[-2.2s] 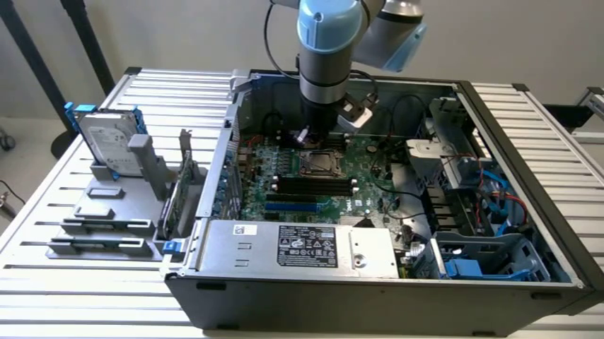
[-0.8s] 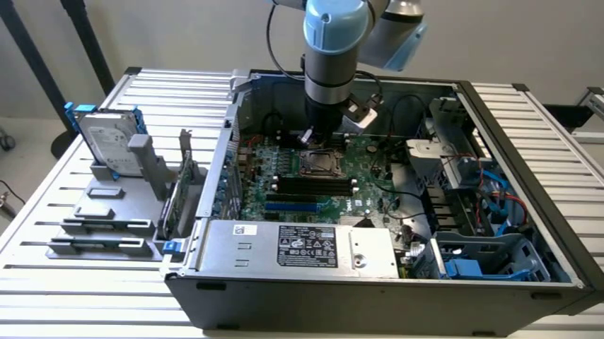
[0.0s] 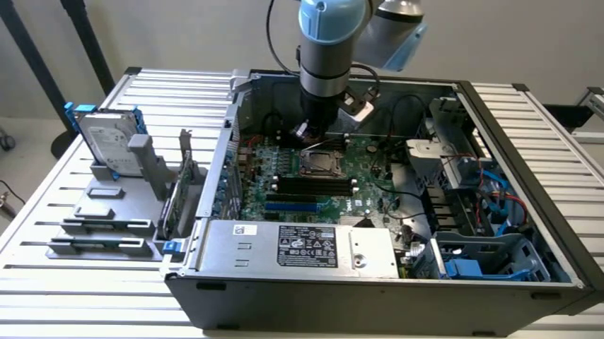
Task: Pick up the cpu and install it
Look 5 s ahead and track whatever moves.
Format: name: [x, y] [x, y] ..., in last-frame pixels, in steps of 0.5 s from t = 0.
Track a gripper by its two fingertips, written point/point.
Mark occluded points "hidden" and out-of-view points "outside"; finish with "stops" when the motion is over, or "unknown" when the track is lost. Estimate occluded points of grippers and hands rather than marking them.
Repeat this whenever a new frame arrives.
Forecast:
gripper: [318, 141]/[318, 141] [312, 137]/[312, 137] [306, 136]/[306, 135] [306, 137]/[306, 137] [305, 140]/[306, 140] [305, 143]/[305, 142] [305, 144]/[305, 144] [305, 145]/[305, 145] [307, 145]/[307, 145] stops

